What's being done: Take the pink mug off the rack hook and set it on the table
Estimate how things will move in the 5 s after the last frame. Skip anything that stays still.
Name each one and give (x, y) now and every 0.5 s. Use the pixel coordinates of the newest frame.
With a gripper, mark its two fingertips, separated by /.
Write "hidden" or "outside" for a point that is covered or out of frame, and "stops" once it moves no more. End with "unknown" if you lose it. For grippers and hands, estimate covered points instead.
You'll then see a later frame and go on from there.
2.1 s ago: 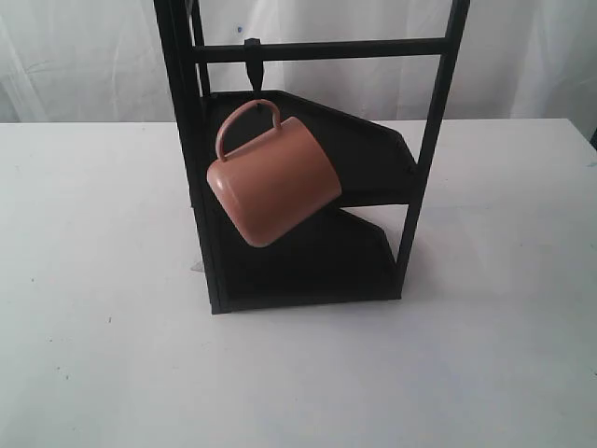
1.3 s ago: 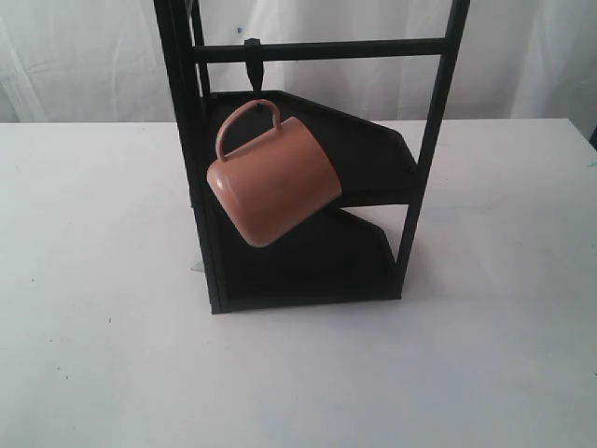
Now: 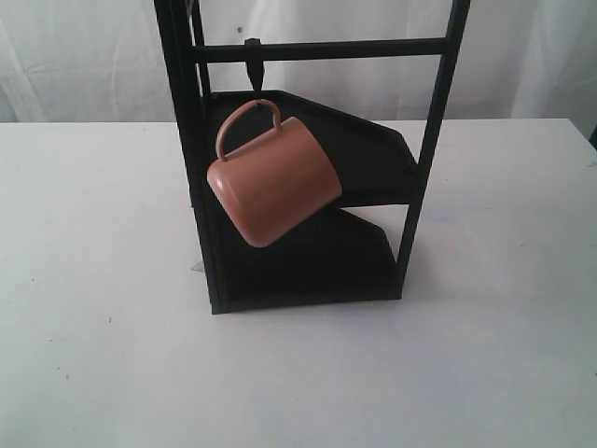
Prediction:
robot's right gripper: outside (478, 309)/(478, 309) (339, 412)/(339, 412) (323, 328)/(323, 327) (321, 254)/(321, 254) (335, 196)/(335, 196) (328, 197)/(351, 169) (292, 206)/(322, 163) (266, 235)/(287, 185) (272, 215)/(291, 177) (273, 208)/(291, 176)

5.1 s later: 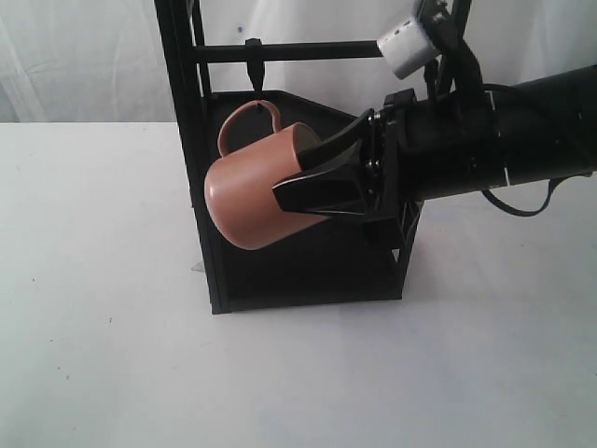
pink mug: (269, 180) (270, 180) (277, 174) (280, 159) (264, 163) (250, 246) (283, 370) (328, 320) (337, 326) (305, 353) (292, 357)
robot's right gripper: (274, 205)/(290, 176) (278, 196)/(287, 182) (283, 193)/(289, 184) (283, 193)/(285, 189) (286, 167)/(288, 162) (228, 350)/(229, 339) (320, 396)/(321, 387) (344, 362)/(345, 354) (353, 366)/(354, 359) (280, 375)/(282, 369) (272, 380)/(274, 374)

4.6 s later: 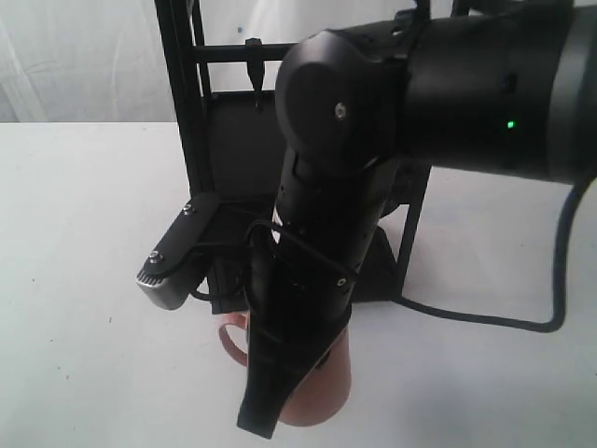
pink mug: (297, 359) (291, 356) (284, 352) (273, 345) (267, 343) stops
robot's right gripper: (277, 381)/(280, 375) (270, 376)/(272, 371) (265, 379)/(267, 373) (262, 376)/(264, 371) (246, 366)/(249, 361) (243, 366)/(246, 360) (243, 375)/(255, 354) (317, 308)/(328, 284) outside outside outside

